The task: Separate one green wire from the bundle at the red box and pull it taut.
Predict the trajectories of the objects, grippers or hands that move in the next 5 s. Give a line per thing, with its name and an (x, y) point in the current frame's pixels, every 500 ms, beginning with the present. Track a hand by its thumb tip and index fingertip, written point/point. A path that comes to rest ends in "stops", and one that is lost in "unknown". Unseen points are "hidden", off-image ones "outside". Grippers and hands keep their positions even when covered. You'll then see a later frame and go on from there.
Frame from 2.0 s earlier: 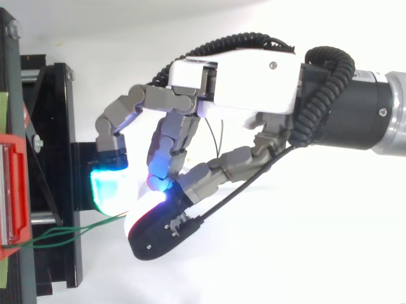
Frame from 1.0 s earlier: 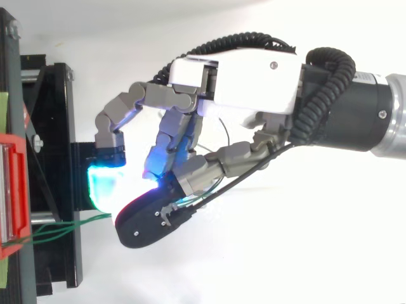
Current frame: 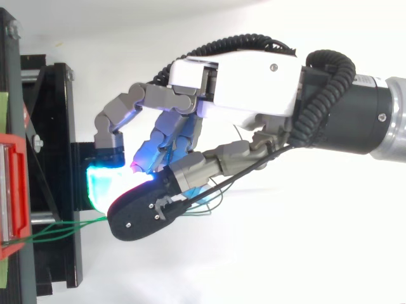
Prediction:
green wire bundle: (123, 215) (122, 215) (122, 214) (118, 204) (116, 193) (114, 180) (114, 174) (124, 175) (127, 177) (124, 171) (124, 171)
robot hand with glowing fingertips: (112, 223)/(106, 207) (108, 215)/(105, 205) (108, 215)/(105, 205) (107, 213)/(105, 204) (108, 216)/(105, 205) (109, 220)/(107, 207) (112, 219)/(107, 201) (126, 224)/(120, 204) (121, 208)/(121, 204) (124, 214)/(121, 198) (127, 214)/(121, 198)

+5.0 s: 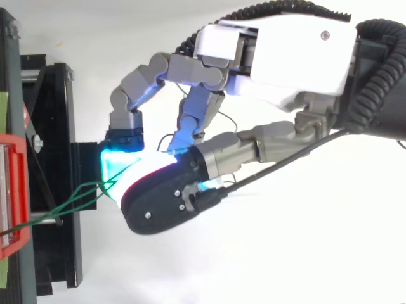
green wire bundle: (124, 171) (122, 168) stops
robot hand with glowing fingertips: (127, 214)/(121, 198) (124, 219)/(115, 194) (120, 218)/(112, 192) (114, 209)/(110, 191) (117, 215)/(110, 191) (110, 205)/(110, 191) (109, 202)/(110, 191) (110, 203)/(110, 191) (113, 206)/(110, 191) (107, 203)/(112, 191) (130, 236)/(114, 191)

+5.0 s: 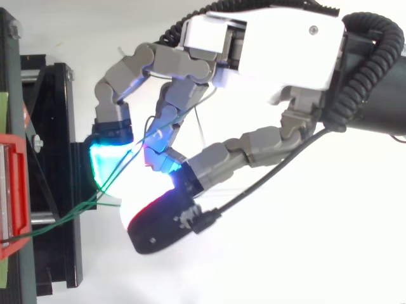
robot hand with glowing fingertips: (130, 236)/(114, 191) (113, 209)/(114, 189) (118, 216)/(114, 189) (122, 219)/(114, 188) (107, 197)/(113, 186) (112, 210)/(110, 187) (114, 213)/(109, 186) (111, 210)/(111, 186) (117, 219)/(111, 186) (107, 201)/(114, 185) (108, 206)/(114, 185)

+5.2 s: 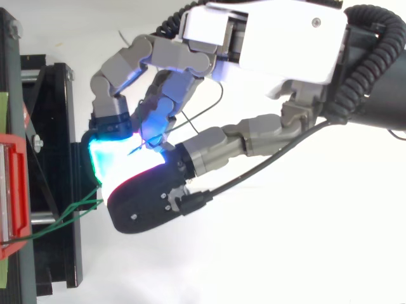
robot hand with glowing fingertips: (112, 214)/(112, 186) (125, 232)/(112, 186) (111, 210)/(112, 186) (105, 201)/(111, 186) (111, 211)/(111, 186) (117, 222)/(110, 187) (126, 229)/(110, 186) (111, 209)/(110, 184) (121, 221)/(111, 185) (123, 224)/(109, 185) (105, 195)/(108, 184)

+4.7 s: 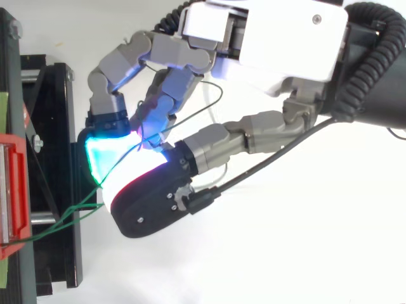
robot hand with glowing fingertips: (115, 218)/(108, 184) (98, 180)/(108, 184) (105, 199)/(107, 184) (109, 211)/(107, 185) (126, 233)/(106, 185) (120, 225)/(105, 183) (128, 231)/(105, 183) (120, 225)/(104, 182) (105, 202)/(105, 181) (97, 191)/(101, 182) (113, 197)/(108, 185)

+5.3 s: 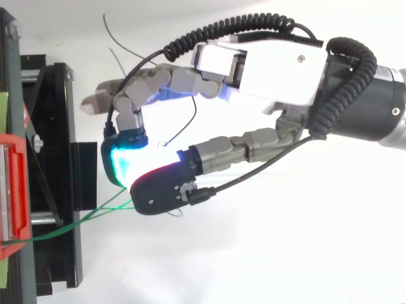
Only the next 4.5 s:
green wire bundle: (136, 180) (148, 117) (159, 93) (166, 137) (167, 185) (171, 212) (176, 207) (179, 203) stops
robot hand with glowing fingertips: (134, 199)/(129, 187) (184, 86)/(181, 87) (205, 39)/(203, 47) (181, 109)/(177, 109) (177, 183)/(163, 174) (203, 214)/(174, 212) (201, 207)/(183, 204) (199, 201)/(190, 197) stops

